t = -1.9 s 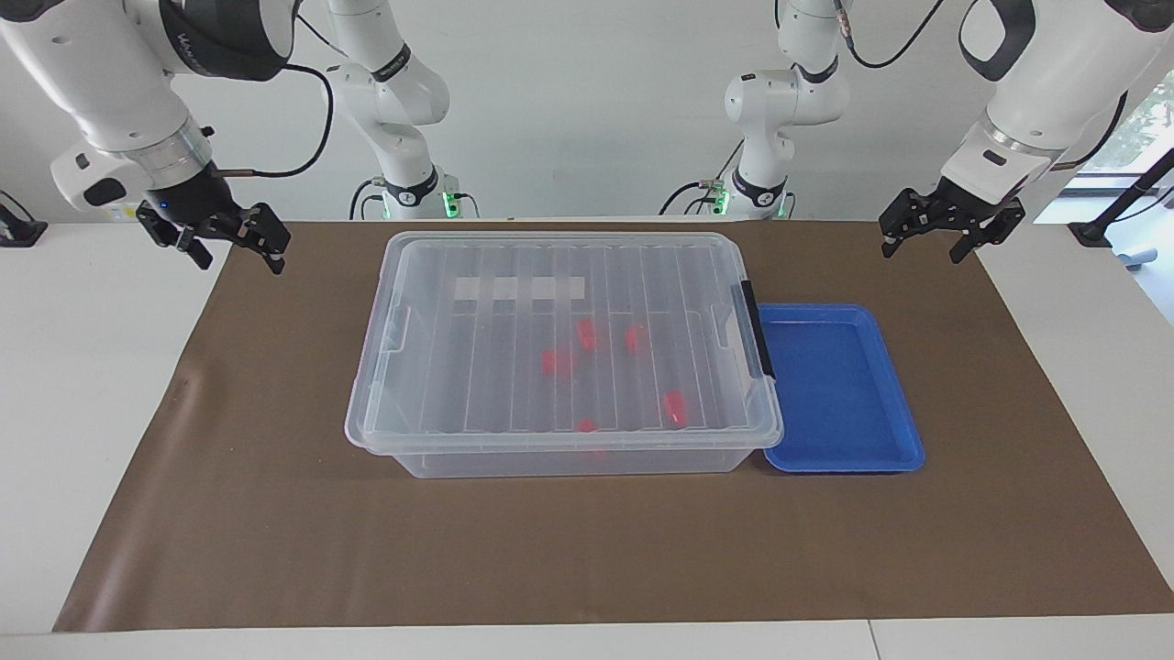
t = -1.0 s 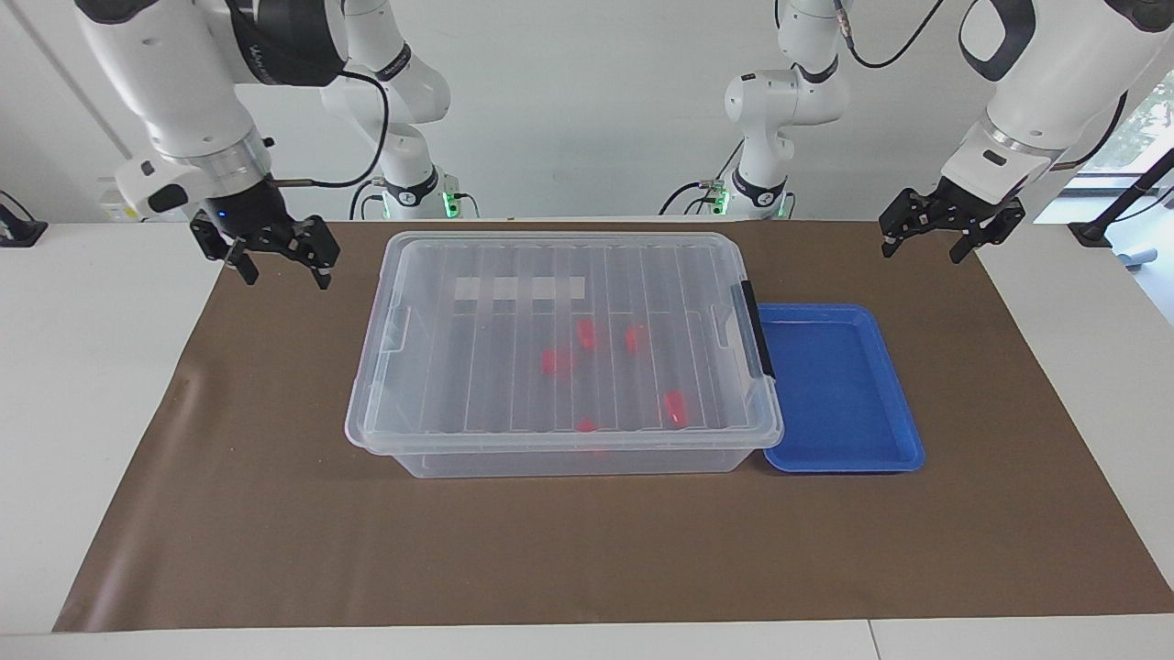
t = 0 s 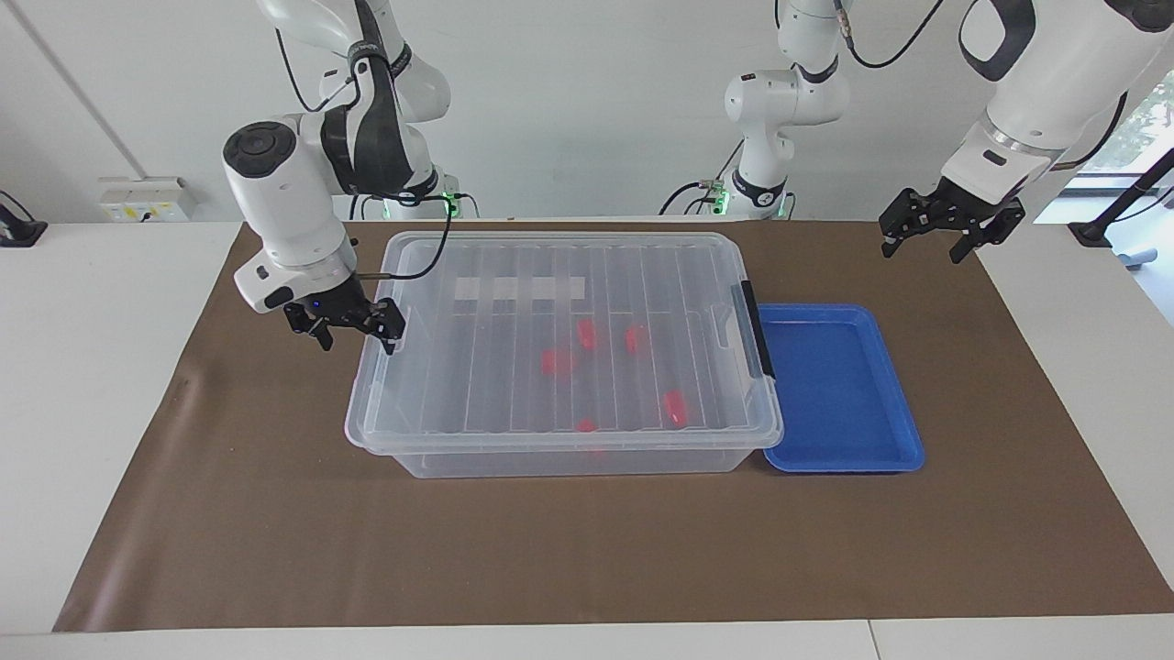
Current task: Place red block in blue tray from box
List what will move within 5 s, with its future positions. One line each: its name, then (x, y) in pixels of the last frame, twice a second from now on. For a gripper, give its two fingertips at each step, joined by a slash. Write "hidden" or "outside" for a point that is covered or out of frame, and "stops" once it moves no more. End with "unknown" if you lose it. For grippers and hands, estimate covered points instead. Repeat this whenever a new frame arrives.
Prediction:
clear plastic lid: (565, 335) (555, 335) (526, 335) (495, 334) (470, 334) (450, 333) (430, 332) (416, 332) (408, 332) stops
robot's left gripper: (894, 250)/(958, 254) (894, 250)/(958, 254) (893, 250)/(958, 254) (892, 248)/(956, 252) (891, 248)/(956, 252) (890, 252)/(955, 256) (788, 278)/(850, 278) (693, 331)/(748, 324) (671, 376)/(722, 368) (657, 398)/(705, 390) (655, 404)/(703, 397)
robot's right gripper: (331, 346)/(389, 351) (313, 345)/(371, 346) (283, 348)/(342, 347) (253, 349)/(314, 345) (224, 347)/(285, 342) (201, 344)/(264, 339) (181, 341)/(244, 335) (170, 338)/(234, 332) (163, 337)/(227, 330) (157, 335)/(221, 328) (160, 326)/(227, 318)

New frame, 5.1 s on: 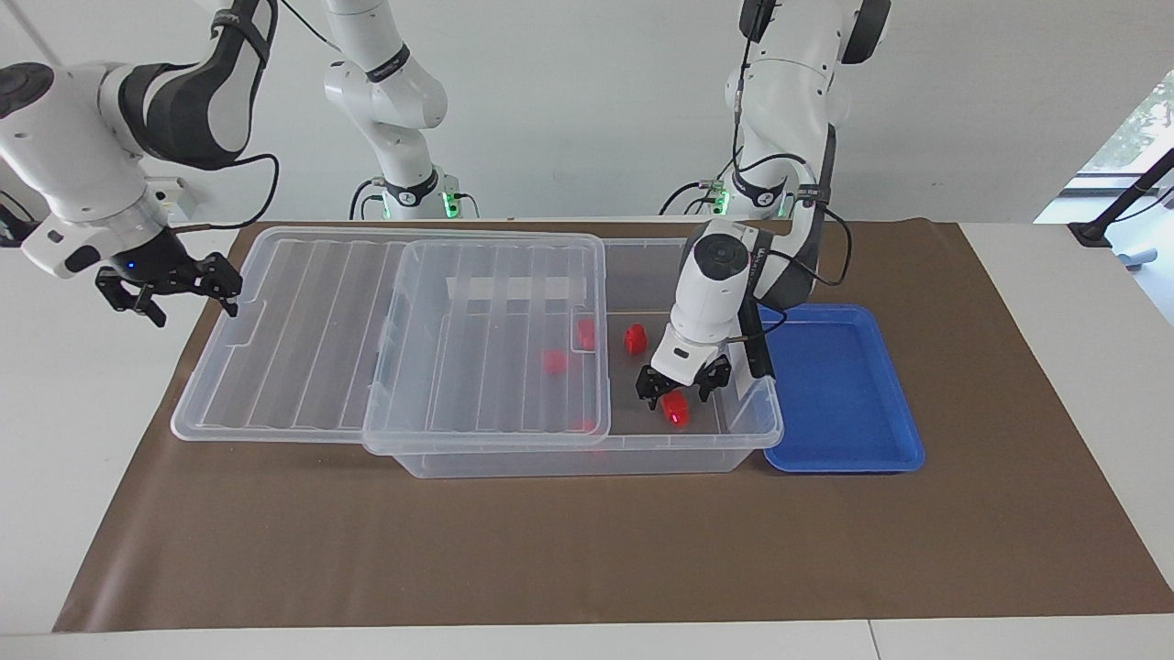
clear plastic lid: (404, 332) (404, 332) (404, 332) (404, 332) (404, 332) (406, 332) (422, 334) (473, 335) (522, 335) (553, 335) (563, 335)
red block: (675, 407) (675, 410) (684, 399) (724, 346) (790, 340) (837, 366) (841, 396) stops
robot's left gripper: (655, 404)/(702, 396) (662, 414)/(685, 410) (674, 404)/(692, 400) (703, 340)/(722, 336) (789, 339)/(810, 337) (828, 366)/(847, 365) (834, 397)/(852, 396) (820, 398)/(856, 396) (814, 371)/(868, 371) (837, 303)/(898, 304) (877, 281)/(941, 280)
robot's right gripper: (162, 322)/(230, 313) (187, 273)/(259, 265) (192, 273)/(263, 265) (170, 295)/(214, 291) (161, 326)/(161, 326) (178, 335)/(179, 335) (219, 345)/(220, 345) (268, 351)/(268, 351) (316, 352)/(316, 352) (353, 350)/(353, 350) (356, 350)/(357, 350)

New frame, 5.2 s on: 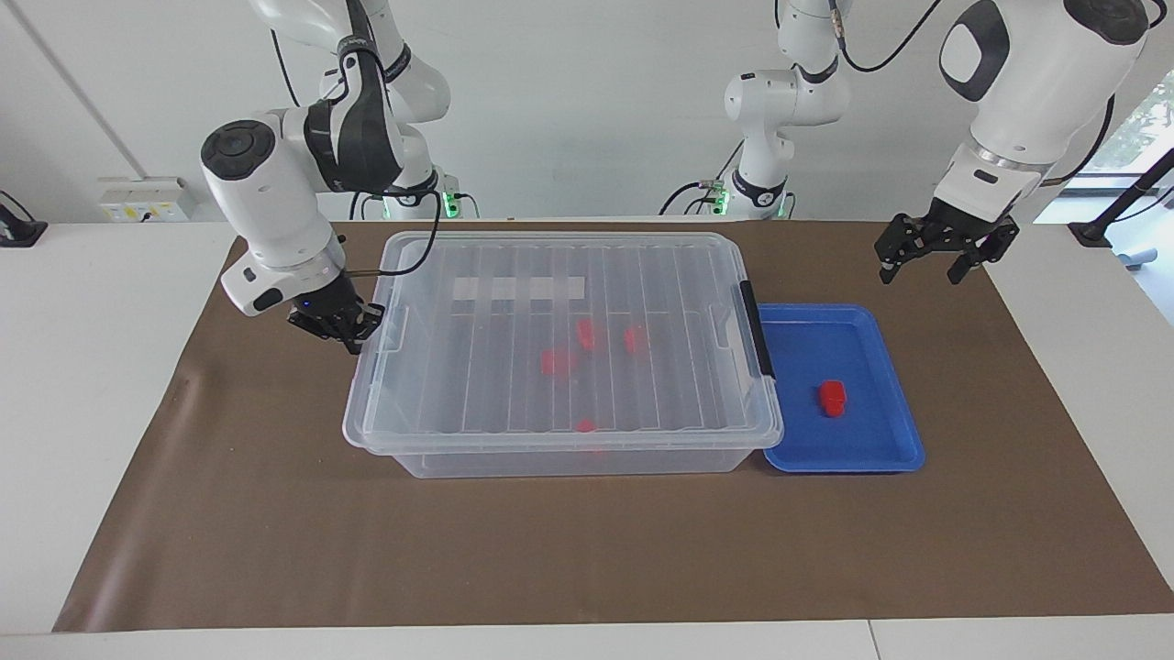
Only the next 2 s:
robot's right gripper: (356, 350)/(357, 350) (330, 309)/(331, 309) (271, 256)/(312, 260) (234, 255)/(301, 260) (240, 256)/(306, 259)

